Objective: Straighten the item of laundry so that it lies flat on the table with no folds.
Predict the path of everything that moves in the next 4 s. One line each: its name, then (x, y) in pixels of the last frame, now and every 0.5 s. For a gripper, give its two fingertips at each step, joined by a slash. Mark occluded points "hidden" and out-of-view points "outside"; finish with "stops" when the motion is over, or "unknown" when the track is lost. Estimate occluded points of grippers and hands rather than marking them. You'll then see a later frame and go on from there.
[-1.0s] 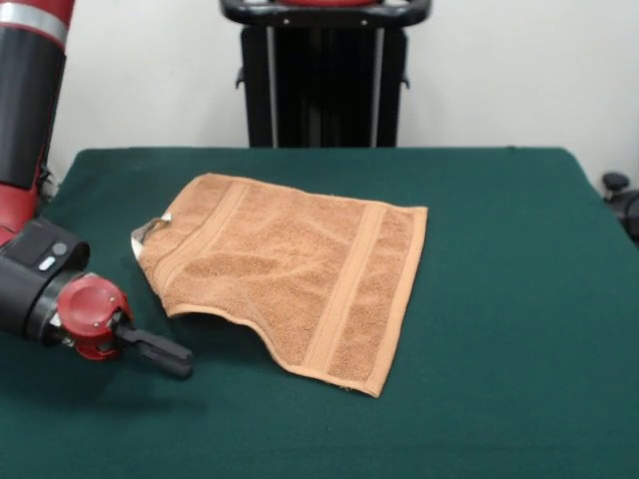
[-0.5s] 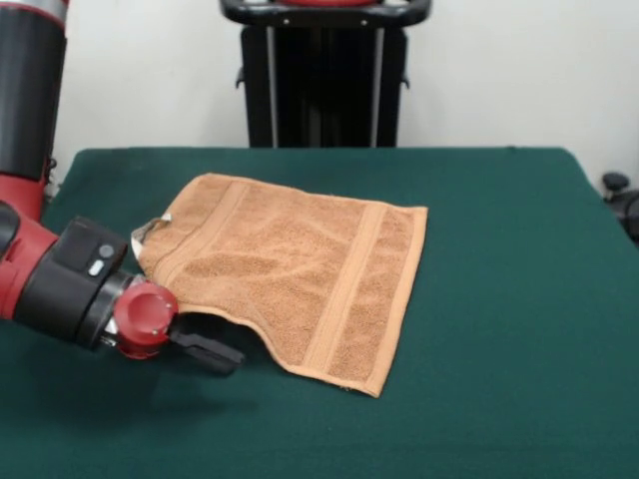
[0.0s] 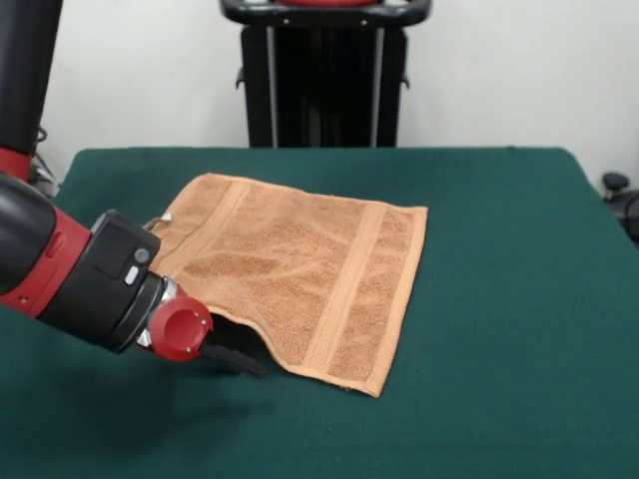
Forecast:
orange towel: (291, 272) (291, 271) (291, 253) (288, 243) (282, 236) (267, 240) (256, 242) (251, 242) (250, 242)
gripper: (257, 379)/(241, 372) (257, 365)/(244, 350) (265, 308)/(255, 294) (243, 263)/(235, 251) (224, 261)/(213, 247) (178, 262)/(165, 246) (144, 250)/(127, 233) (104, 271)/(81, 252) (73, 285)/(39, 268)

